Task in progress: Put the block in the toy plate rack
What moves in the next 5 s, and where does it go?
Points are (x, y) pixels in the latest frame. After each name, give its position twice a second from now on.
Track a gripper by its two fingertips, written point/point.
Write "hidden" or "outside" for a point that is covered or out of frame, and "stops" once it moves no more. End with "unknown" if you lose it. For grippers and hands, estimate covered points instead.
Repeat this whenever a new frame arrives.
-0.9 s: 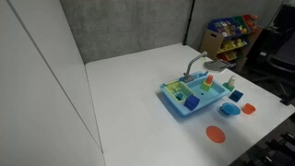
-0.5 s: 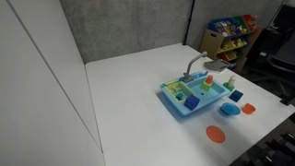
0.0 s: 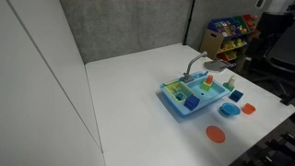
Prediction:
dark blue block: (192, 102) (192, 102) (192, 102) (192, 102) (192, 102) (192, 102) (192, 102) (192, 102) (191, 101) (188, 90) (185, 85)
gripper: (259, 59)/(248, 66) (236, 66)/(224, 73) (220, 78)/(209, 85) (215, 94)/(203, 101) (214, 99)/(203, 106) (210, 100)/(200, 106) (203, 98)/(193, 106) (199, 98)/(190, 106) (196, 101)/(190, 105) (193, 91)/(187, 94) (190, 86)/(184, 89)

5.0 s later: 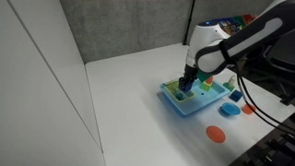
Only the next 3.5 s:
dark blue block: (185, 85) (184, 91) (183, 94) stops
gripper: (190, 86)/(184, 89) (189, 91)/(183, 95) (194, 90)/(183, 95) (200, 85)/(189, 90) (215, 78)/(202, 83) (229, 75)/(216, 80) (243, 70)/(230, 75) (259, 53)/(245, 58)

